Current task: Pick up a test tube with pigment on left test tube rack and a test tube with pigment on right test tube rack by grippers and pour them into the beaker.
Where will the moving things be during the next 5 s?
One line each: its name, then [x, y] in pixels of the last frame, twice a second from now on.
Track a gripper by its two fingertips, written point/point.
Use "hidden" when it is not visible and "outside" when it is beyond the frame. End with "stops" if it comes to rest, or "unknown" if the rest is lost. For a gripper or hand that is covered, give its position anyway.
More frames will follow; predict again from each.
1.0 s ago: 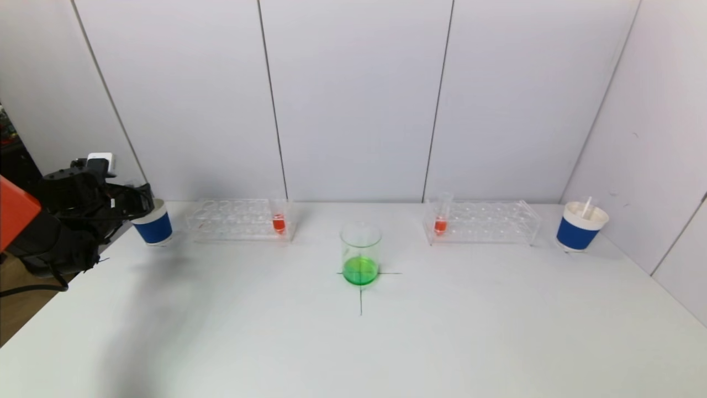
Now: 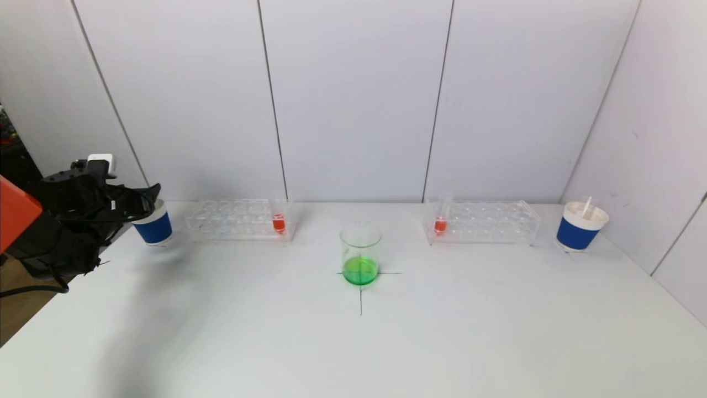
robot's left gripper: [122, 184]/[155, 182] [115, 184]/[160, 181] [119, 171]/[164, 168] [126, 142]/[178, 141] [81, 165]/[149, 170] outside/[83, 302] outside/[61, 381] outside outside stops

